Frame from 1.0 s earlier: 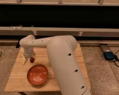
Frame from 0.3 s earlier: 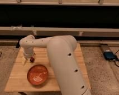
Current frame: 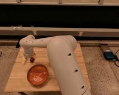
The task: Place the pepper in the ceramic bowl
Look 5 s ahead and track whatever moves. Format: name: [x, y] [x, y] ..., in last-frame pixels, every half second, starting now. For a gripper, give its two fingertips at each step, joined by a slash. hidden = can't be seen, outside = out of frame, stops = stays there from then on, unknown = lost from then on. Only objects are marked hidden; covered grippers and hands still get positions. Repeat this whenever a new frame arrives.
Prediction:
dark red pepper: [33, 58] [33, 58] [33, 58] [33, 58] [33, 58] [33, 58] [33, 58] [31, 59] [29, 64] [32, 68] [35, 72]
robot's right gripper: [23, 66]/[34, 60] [23, 66]/[34, 60] [23, 66]/[34, 60] [25, 64]/[35, 58] [27, 62]/[37, 56] [27, 62]/[36, 56] [30, 60]/[34, 57] [28, 60]/[28, 60] [26, 65]/[27, 64] [29, 69]/[32, 68] [26, 75]/[37, 69]

